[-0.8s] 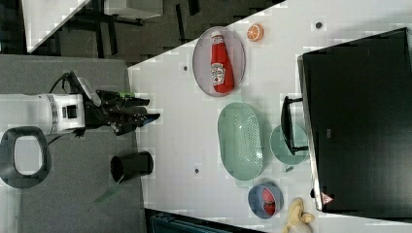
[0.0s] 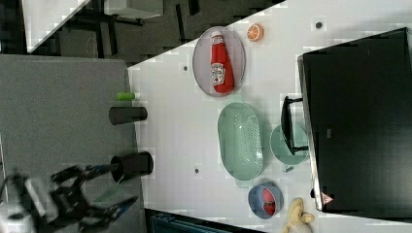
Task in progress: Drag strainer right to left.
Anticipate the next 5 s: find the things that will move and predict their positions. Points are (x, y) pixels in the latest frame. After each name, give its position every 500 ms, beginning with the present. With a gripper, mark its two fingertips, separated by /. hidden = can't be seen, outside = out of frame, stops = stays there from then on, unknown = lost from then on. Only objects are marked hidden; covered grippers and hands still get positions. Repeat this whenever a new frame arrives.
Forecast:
green oval strainer: (241, 142) (241, 142) (241, 142) (241, 142) (241, 141) (236, 140) (229, 139) (211, 142) (201, 142) (192, 142) (184, 141)
black robot gripper: (118, 166)/(138, 198) (181, 142)/(194, 170) (222, 122)/(230, 148) (234, 120)/(240, 146) (245, 125)/(248, 149) (237, 125)/(240, 149) (226, 125)/(229, 149) (209, 130)/(213, 153) (200, 131)/(203, 153) (192, 131)/(195, 152) (184, 130)/(187, 150)

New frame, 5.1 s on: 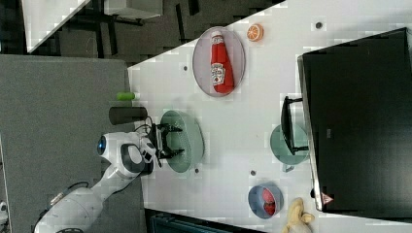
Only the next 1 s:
green oval strainer: (182, 141) (178, 142) (174, 143)
black robot gripper: (182, 130)/(185, 150) (178, 131)/(181, 151) (174, 132)/(177, 153)

